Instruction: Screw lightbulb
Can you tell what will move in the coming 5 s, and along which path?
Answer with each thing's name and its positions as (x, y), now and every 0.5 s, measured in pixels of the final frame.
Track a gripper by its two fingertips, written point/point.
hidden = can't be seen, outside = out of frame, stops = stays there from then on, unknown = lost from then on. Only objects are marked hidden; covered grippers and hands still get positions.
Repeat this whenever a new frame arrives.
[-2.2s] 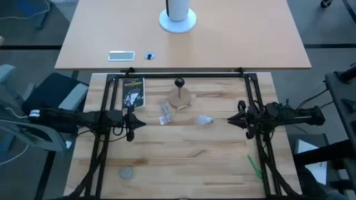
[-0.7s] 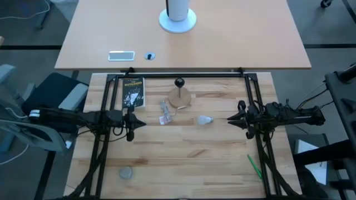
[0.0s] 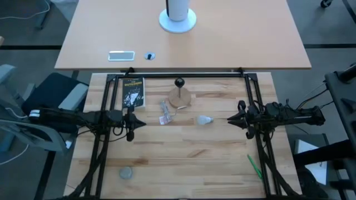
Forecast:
robot's left gripper: (146, 125)/(146, 125) (146, 125)/(146, 125) (146, 125)/(146, 125) (145, 118)/(145, 118) (146, 104)/(146, 104) (133, 94)/(133, 94) (152, 100)/(152, 100) (177, 107)/(177, 107) (188, 114)/(188, 114) (194, 122)/(194, 122) (196, 121)/(196, 121)
robot's right gripper: (228, 122)/(227, 120) (228, 122)/(227, 120) (228, 122)/(227, 120) (228, 122)/(227, 120) (230, 119)/(229, 117) (230, 119)/(229, 117) (229, 109)/(229, 106) (221, 108)/(221, 106) (217, 111)/(217, 111) (214, 112)/(214, 112) (208, 121)/(208, 121)

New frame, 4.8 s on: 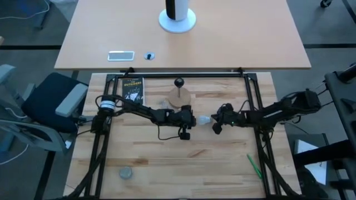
white light bulb: (205, 120) (201, 123) (201, 123) (202, 122) (201, 122) (197, 123) (194, 124) (194, 125) (194, 126) (192, 122) (184, 103)
robot's left gripper: (196, 123)/(196, 123) (190, 119)/(190, 119) (191, 129)/(191, 129) (192, 120)/(192, 120) (192, 126)/(192, 126) (191, 121)/(191, 121) (191, 121)/(191, 121) (186, 127)/(186, 128) (187, 123)/(189, 130) (190, 125)/(191, 130) (192, 121)/(193, 125)
robot's right gripper: (210, 116)/(210, 116) (205, 123)/(205, 123) (206, 123)/(206, 123) (205, 127)/(205, 127) (208, 126)/(208, 126) (201, 129)/(201, 129) (196, 130)/(196, 130) (197, 131)/(197, 131) (197, 131)/(197, 131) (197, 131)/(197, 131) (207, 127)/(207, 127)

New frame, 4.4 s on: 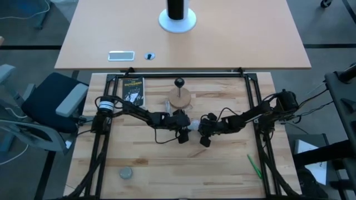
white light bulb: (194, 126) (186, 107) (178, 88) (178, 79) (180, 75) (180, 72) (182, 71) (181, 70) (180, 69) (182, 72) (183, 71)
robot's left gripper: (190, 124)/(191, 130) (191, 122)/(192, 126) (187, 95)/(189, 100) (181, 78)/(182, 82) (182, 72)/(183, 76) (183, 74)/(183, 79) (186, 71)/(185, 76) (184, 69)/(184, 74) (183, 67)/(183, 72) (186, 71)/(186, 76) (187, 73)/(187, 78)
robot's right gripper: (197, 131)/(197, 131) (205, 128)/(205, 128) (209, 119)/(209, 119) (203, 106)/(203, 106) (204, 77)/(204, 77) (200, 78)/(200, 78) (192, 73)/(193, 69) (183, 75)/(184, 65) (183, 76)/(183, 66) (180, 78)/(180, 67) (180, 76)/(180, 70)

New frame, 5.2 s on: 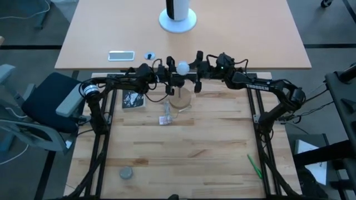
robot's left gripper: (188, 72)/(188, 78) (184, 72)/(184, 77) (168, 64)/(168, 64) (168, 69)/(168, 69) (169, 69)/(169, 69) (172, 69)/(172, 69) (172, 69)/(172, 69) (172, 70)/(172, 70) (171, 69)/(171, 69) (173, 70)/(173, 70) (173, 71)/(173, 71)
robot's right gripper: (180, 73)/(181, 67) (184, 65)/(185, 61) (181, 71)/(180, 67) (178, 78)/(177, 74) (177, 79)/(176, 75) (177, 81)/(176, 75) (179, 83)/(178, 75) (183, 83)/(183, 76) (188, 67)/(190, 62) (185, 69)/(185, 69) (184, 71)/(184, 71)

